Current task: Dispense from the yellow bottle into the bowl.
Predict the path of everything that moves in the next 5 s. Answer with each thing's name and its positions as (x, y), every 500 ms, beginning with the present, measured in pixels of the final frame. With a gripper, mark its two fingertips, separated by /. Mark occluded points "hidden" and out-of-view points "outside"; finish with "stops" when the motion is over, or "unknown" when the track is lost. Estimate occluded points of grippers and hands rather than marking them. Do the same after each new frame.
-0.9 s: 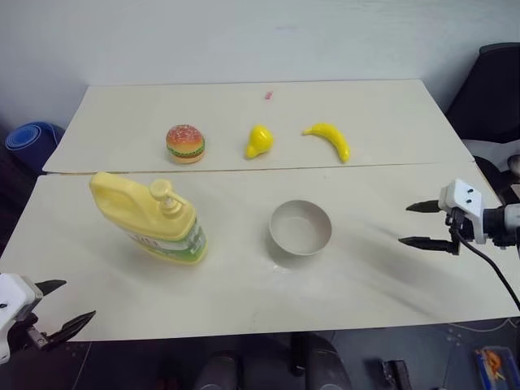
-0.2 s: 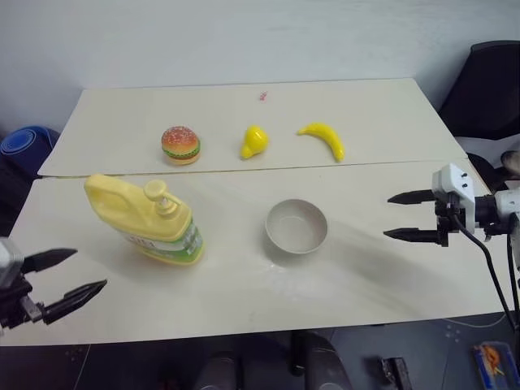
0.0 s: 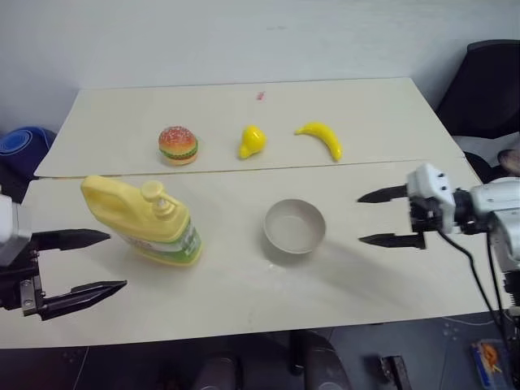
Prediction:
grey bowl: (294, 227) (294, 227) (292, 226) (280, 220) (248, 202) (223, 208) (200, 221) (198, 224) (197, 225) (197, 225) (214, 226)
yellow bottle pump head: (152, 193) (152, 193) (152, 193) (152, 193) (150, 193) (137, 197) (135, 197) stops
left gripper: (110, 236)/(128, 282) (169, 250)/(165, 312) (166, 239)/(165, 298) (145, 190)/(153, 250) (108, 154)/(118, 204) (128, 168)/(130, 190) (132, 181)/(133, 197) (136, 184)/(137, 202) (136, 189)/(137, 207) (138, 192)/(139, 209) (132, 172)/(136, 196)
right gripper: (357, 201)/(357, 239) (294, 234)/(299, 258) (288, 242)/(292, 259) (284, 241)/(283, 251) (264, 227)/(264, 236) (249, 233)/(252, 239) (233, 245)/(238, 249) (233, 247)/(237, 251) (232, 248)/(237, 252) (232, 248)/(237, 252) (244, 248)/(249, 252)

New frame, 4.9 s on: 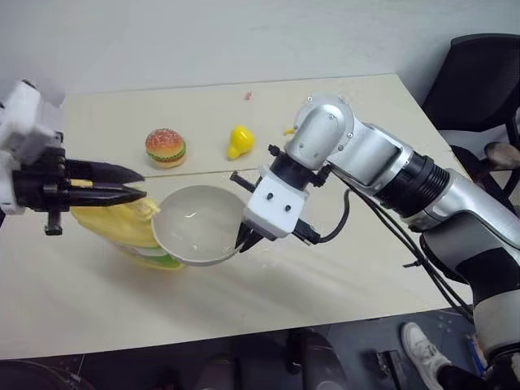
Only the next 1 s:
grey bowl: (201, 225) (266, 227) (265, 226)
yellow bottle pump head: (139, 202) (127, 200) (127, 200)
left gripper: (145, 179)/(147, 193) (78, 147)/(91, 206) (73, 178)/(90, 232)
right gripper: (235, 249)/(240, 253) (279, 244)/(286, 250) (301, 196)/(310, 225)

